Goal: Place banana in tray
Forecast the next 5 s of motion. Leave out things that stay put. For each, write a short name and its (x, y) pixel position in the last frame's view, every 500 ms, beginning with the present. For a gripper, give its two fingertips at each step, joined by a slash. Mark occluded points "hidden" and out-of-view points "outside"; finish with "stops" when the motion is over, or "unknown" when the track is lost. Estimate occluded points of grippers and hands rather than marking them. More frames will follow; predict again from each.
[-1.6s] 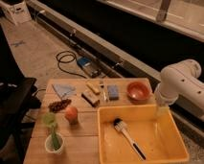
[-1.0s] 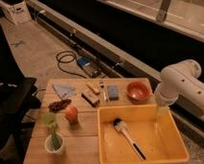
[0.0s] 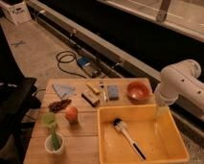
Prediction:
robot's right gripper: (158, 116)/(153, 97) (158, 116)/(153, 97) (156, 110)/(151, 90) (136, 98)/(130, 78) (135, 98)/(128, 78) (127, 91)/(121, 73) (108, 85)/(101, 69) (101, 87)/(94, 72) (101, 87)/(94, 72) (101, 90)/(97, 75) (98, 92)/(97, 78)

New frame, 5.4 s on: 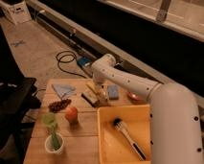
yellow banana: (93, 88) (93, 88) (93, 88) (93, 88) (93, 88) (92, 88) (91, 89) (90, 84) (93, 74) (107, 69) (125, 73)
robot's right gripper: (96, 92)/(96, 78) (98, 91)/(99, 77) (94, 91)/(95, 77) (93, 91)/(95, 78) (94, 92)/(95, 79) (94, 94)/(95, 83) (95, 90)/(95, 88) (94, 85)/(94, 84) (94, 74)/(94, 73) (111, 68)/(111, 67) (131, 74)/(131, 73)

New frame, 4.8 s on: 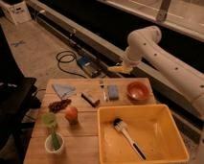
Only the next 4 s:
yellow banana: (120, 69) (131, 78) (142, 87) (142, 87) (143, 90) (144, 105) (145, 115) (146, 121) (145, 121)
robot's right gripper: (124, 70)/(124, 69) (143, 84)/(143, 82) (146, 88)/(146, 86) (146, 87)/(146, 86) (147, 90)/(147, 89) (149, 106)/(149, 105) (149, 118)/(149, 117) (149, 127)/(151, 116) (149, 130)/(151, 115)

